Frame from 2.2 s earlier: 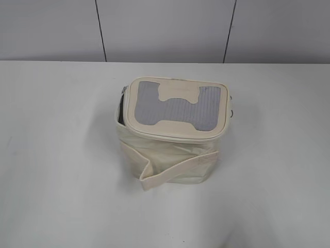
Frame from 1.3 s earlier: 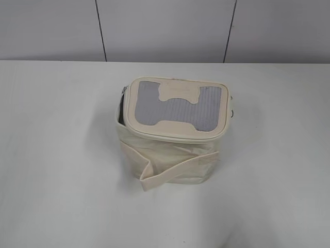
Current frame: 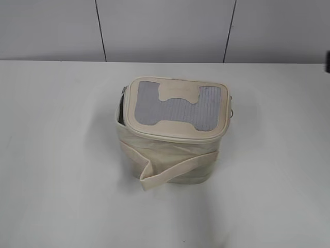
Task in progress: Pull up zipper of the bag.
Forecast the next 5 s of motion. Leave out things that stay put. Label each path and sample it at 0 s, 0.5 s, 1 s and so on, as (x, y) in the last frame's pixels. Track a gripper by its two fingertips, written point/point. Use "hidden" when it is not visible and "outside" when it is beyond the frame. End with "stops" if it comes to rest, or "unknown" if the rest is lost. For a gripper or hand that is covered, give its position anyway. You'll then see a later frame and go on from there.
robot's left gripper: outside outside outside (11, 92)/(21, 89) (28, 84)/(34, 79) (31, 85)/(37, 79) (39, 79)/(45, 72) (92, 99)/(99, 92) (105, 102)/(114, 96) (107, 98)/(115, 94) (111, 100)/(118, 95)
robot's right gripper: (329, 59)/outside (219, 28)/(229, 23) (176, 43)/(182, 37) (153, 70)/(159, 65) (145, 70)/(152, 68) (140, 88)/(147, 83) (147, 91)/(149, 89) (146, 90)/(148, 89) stops

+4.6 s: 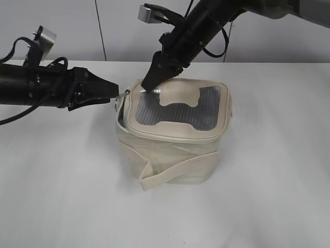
metal zipper pull with ring: (120, 99) (120, 99) (121, 98) (122, 98) (117, 98) (114, 109) (112, 129) (114, 150) (144, 160) (173, 159) (165, 164)
robot's left gripper: (110, 97)/(117, 92) (111, 101)/(119, 96) (116, 105)/(124, 100) (120, 101)/(121, 101) (116, 98)/(117, 98) (112, 102)/(112, 102) (101, 129)/(101, 129) (115, 157)/(115, 157) (135, 167)/(135, 167) (172, 170)/(173, 170) (138, 181)/(153, 183)
robot's right gripper: (144, 90)/(146, 88) (144, 90)/(146, 89) (144, 90)/(146, 89) (144, 90)/(146, 89) (145, 90)/(147, 89) (145, 91)/(147, 89) (141, 92)/(143, 91) (137, 91)/(140, 90) (137, 91)/(139, 90) (138, 90)/(140, 90) (134, 87)/(145, 87)

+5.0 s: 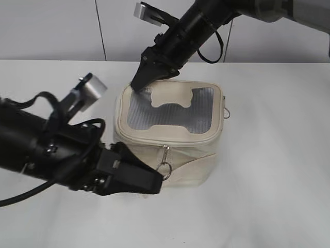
metal zipper pull with ring: (164, 164) (168, 163) (171, 162) stops
robot's left gripper: (145, 183)/(160, 184) (66, 128)/(83, 122) (124, 51)/(135, 45) (185, 66)/(195, 67) (204, 82)/(214, 87) (206, 64)/(216, 70) (205, 88)/(214, 93) (206, 89)/(209, 90) stops
robot's right gripper: (134, 88)/(144, 87) (162, 54)/(175, 55) (218, 81)/(232, 83) (230, 127)/(244, 127) (230, 132)/(245, 133) (231, 132)/(246, 133) (232, 131)/(247, 132) (236, 123)/(251, 121) (228, 123)/(240, 117) (219, 121)/(230, 115) (217, 116)/(217, 116)

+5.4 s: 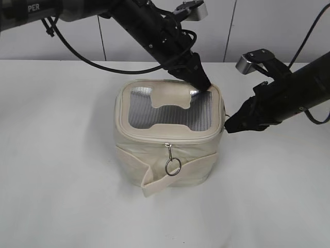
metal zipper pull with ring: (173, 161) (173, 161) (173, 160) (170, 158) (166, 155) stops
metal zipper pull with ring: (227, 116) (230, 132) (201, 150) (171, 155) (177, 160) stops
robot's left gripper: (205, 86)/(207, 87) (206, 86)/(208, 87) (206, 86)/(208, 87) (205, 85)/(207, 86) (170, 35)/(179, 37) (35, 1)/(48, 3) outside stops
robot's right gripper: (228, 129)/(228, 128) (244, 138)/(244, 138) (196, 171)/(196, 171) (167, 173)/(168, 172) (257, 174)/(279, 161) outside outside stops

